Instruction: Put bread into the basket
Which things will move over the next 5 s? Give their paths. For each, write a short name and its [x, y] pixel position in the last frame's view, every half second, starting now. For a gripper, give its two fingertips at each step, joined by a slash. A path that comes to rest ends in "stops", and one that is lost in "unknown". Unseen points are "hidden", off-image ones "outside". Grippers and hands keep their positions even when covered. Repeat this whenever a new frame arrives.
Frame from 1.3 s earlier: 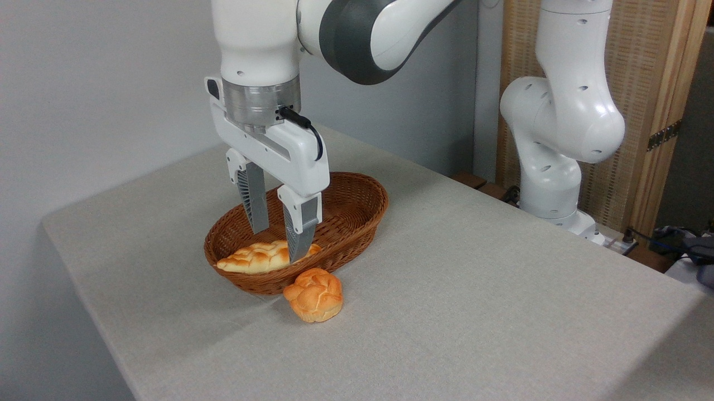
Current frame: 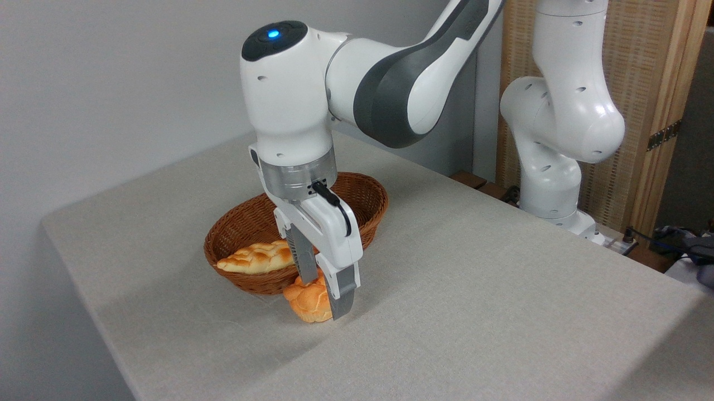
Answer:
round orange bread roll: [315, 295] [315, 295] [315, 296] [315, 298] [315, 299] [315, 300] [296, 270] [277, 241] [266, 225] [266, 229] [266, 233]
robot gripper: [309, 283]/[339, 317] [309, 290]/[338, 327] [309, 293]/[328, 321] [313, 297]/[323, 314] [315, 298]/[321, 308] [314, 295]/[319, 304] [293, 260]/[300, 269] [272, 225]/[280, 233] [258, 205]/[271, 216] [254, 208]/[275, 228] [250, 212]/[280, 239]

